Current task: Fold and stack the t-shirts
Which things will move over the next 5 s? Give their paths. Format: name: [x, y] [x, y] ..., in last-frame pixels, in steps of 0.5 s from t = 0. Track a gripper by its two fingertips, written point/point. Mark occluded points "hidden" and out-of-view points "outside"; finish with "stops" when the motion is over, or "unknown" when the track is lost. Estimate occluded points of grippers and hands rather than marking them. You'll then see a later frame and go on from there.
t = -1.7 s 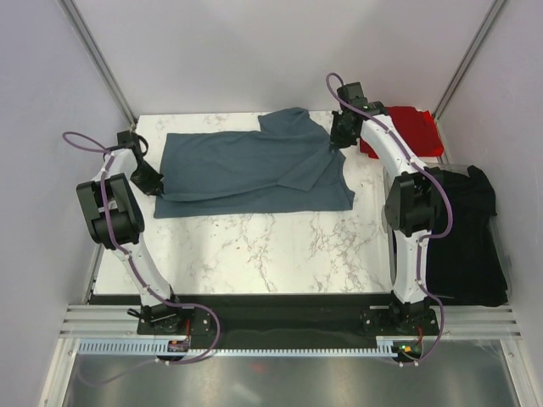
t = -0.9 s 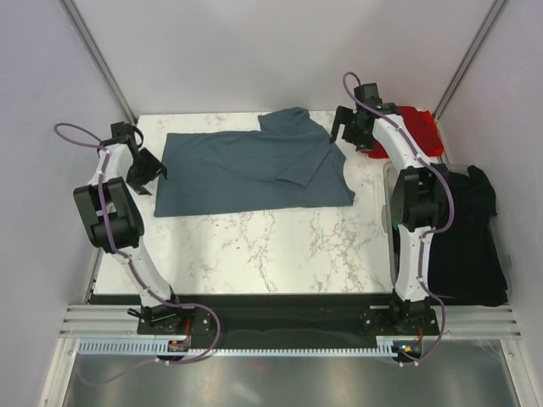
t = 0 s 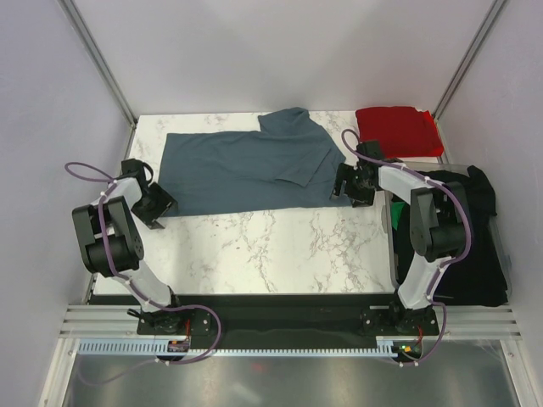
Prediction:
blue-grey t-shirt: [255, 168] [254, 167] [259, 171] [270, 178] [270, 178] [270, 177] [268, 177] [267, 190] [265, 199] stops
robot's left gripper: [163, 226]/[176, 212] [165, 215]/[165, 215] [151, 179]/[151, 179] [169, 236]/[179, 224] [165, 228]/[175, 218] [168, 214]/[168, 214] [163, 192]/[163, 192] [158, 207]/[158, 207] [155, 238]/[158, 231] [162, 227]/[176, 211] [169, 226]/[184, 214]
robot's right gripper: [332, 199]/[353, 205] [343, 202]/[343, 202] [352, 170]/[352, 170] [354, 224]/[354, 224] [352, 224]/[352, 224] [350, 222]/[350, 222] [346, 195]/[346, 195] [354, 216]/[354, 216] [352, 247]/[356, 249] [340, 180]/[362, 188] [312, 137]/[330, 141]

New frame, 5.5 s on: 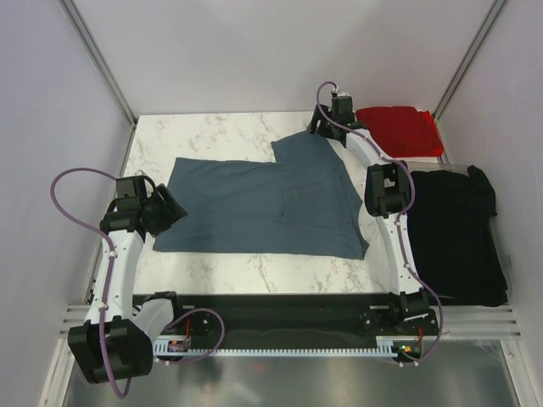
blue-grey t-shirt: [265, 201] [265, 201] [264, 202] [262, 205] [261, 207] [261, 207] [261, 206] [261, 206] [261, 206] [261, 210] [260, 217]
robot's left gripper: [170, 224]/[185, 213] [170, 224]/[186, 213] [164, 175]/[175, 166] [172, 162]/[180, 154] [180, 161]/[187, 155] [173, 165]/[182, 158] [175, 162]/[183, 156] [182, 158]/[182, 158] [183, 161]/[183, 161] [174, 163]/[174, 163] [171, 178]/[171, 178]
robot's right gripper: [308, 130]/[325, 134] [313, 132]/[313, 132] [314, 141]/[314, 141] [305, 162]/[305, 162] [306, 176]/[306, 176] [307, 178]/[307, 178] [307, 178]/[307, 178] [307, 178]/[307, 178] [314, 159]/[314, 159] [326, 164]/[326, 164] [331, 185]/[331, 185]

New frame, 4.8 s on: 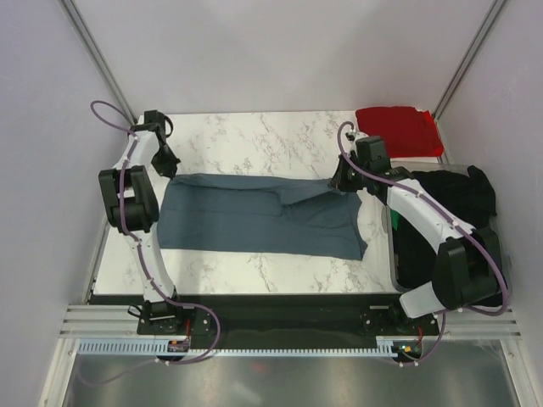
blue-grey t-shirt: [260, 215] [259, 219] [259, 221] [259, 221] [252, 217] [256, 213] [267, 207] stops
robot's left gripper: [173, 178]/[173, 178] [167, 179]/[167, 179] [154, 214]/[171, 203] [171, 200]/[186, 192] [191, 213]/[206, 208] [215, 239]/[229, 233] [266, 271]/[279, 264] [260, 244]/[275, 237] [226, 266]/[244, 260] [217, 285]/[233, 279] [223, 286]/[238, 279]
robot's right gripper: [330, 184]/[330, 184] [335, 194]/[335, 194] [334, 223]/[351, 225] [320, 225]/[337, 229] [304, 219]/[320, 226] [287, 162]/[300, 170] [271, 137]/[283, 146] [269, 120]/[282, 130] [302, 168]/[325, 173] [295, 265]/[310, 268] [296, 278]/[306, 280]

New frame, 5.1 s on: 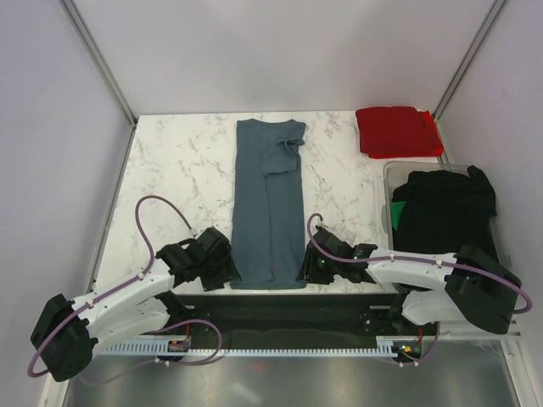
blue-grey t-shirt: [270, 204] [270, 206] [271, 209] [271, 193] [271, 181] [271, 179] stops
robot's left gripper: [224, 285]/[240, 278] [233, 282]/[235, 281] [239, 279]/[239, 279] [242, 243]/[242, 243] [237, 207]/[237, 207] [240, 189]/[240, 189] [241, 181]/[241, 181] [226, 162]/[238, 157] [225, 225]/[236, 220] [230, 226]/[241, 221] [233, 231]/[241, 227]
robot's right gripper: [297, 279]/[305, 281] [300, 280]/[302, 281] [302, 286]/[302, 286] [300, 239]/[300, 239] [303, 198]/[303, 198] [303, 189]/[303, 189] [294, 181]/[305, 182] [282, 160]/[301, 161] [294, 227]/[311, 229] [295, 231]/[310, 233] [296, 230]/[306, 231]

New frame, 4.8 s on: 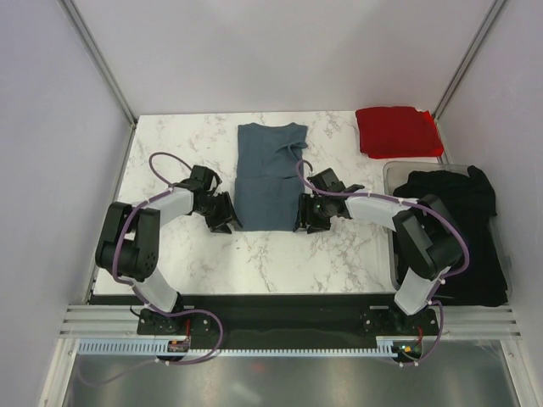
blue-grey t-shirt: [271, 176] [271, 176] [274, 189] [276, 204] [276, 208] [277, 203] [279, 201] [277, 193] [276, 191] [275, 193] [272, 197]
robot's left gripper: [232, 231]/[241, 227] [236, 230]/[239, 228] [238, 228]/[238, 228] [251, 249]/[251, 249] [241, 240]/[241, 240] [241, 208]/[241, 208] [243, 193]/[243, 193] [240, 169]/[240, 169] [230, 168]/[241, 159] [217, 203]/[229, 194] [210, 225]/[223, 218]
robot's right gripper: [295, 230]/[308, 232] [297, 230]/[305, 230] [302, 232]/[302, 232] [308, 251]/[308, 251] [320, 241]/[320, 241] [322, 204]/[322, 204] [318, 185]/[318, 185] [308, 157]/[308, 157] [298, 152]/[317, 155] [310, 202]/[317, 203] [293, 223]/[312, 224]

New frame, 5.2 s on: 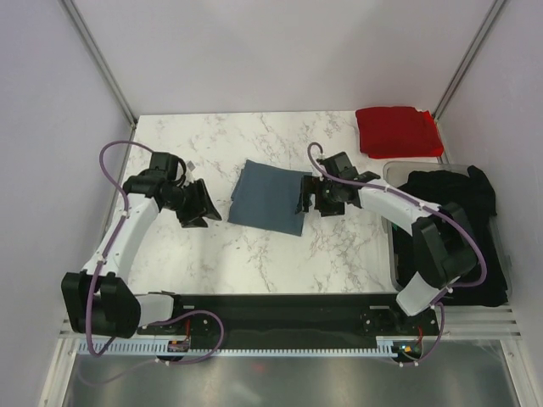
blue-grey t-shirt: [270, 198] [270, 198] [270, 198] [287, 186] [332, 159] [358, 130] [370, 115] [375, 116] [386, 116] [387, 119] [388, 124]
robot's left gripper: [208, 224]/[220, 218] [197, 227]/[209, 222] [188, 223]/[201, 218] stops
robot's right gripper: [297, 213]/[321, 215] [300, 186]/[319, 192] [304, 184]/[304, 184] [315, 164]/[315, 164] [348, 130]/[348, 130] [368, 101]/[368, 101] [381, 81]/[381, 81] [387, 84]/[387, 84] [405, 84]/[405, 84] [406, 87]/[406, 87] [414, 99]/[414, 99]

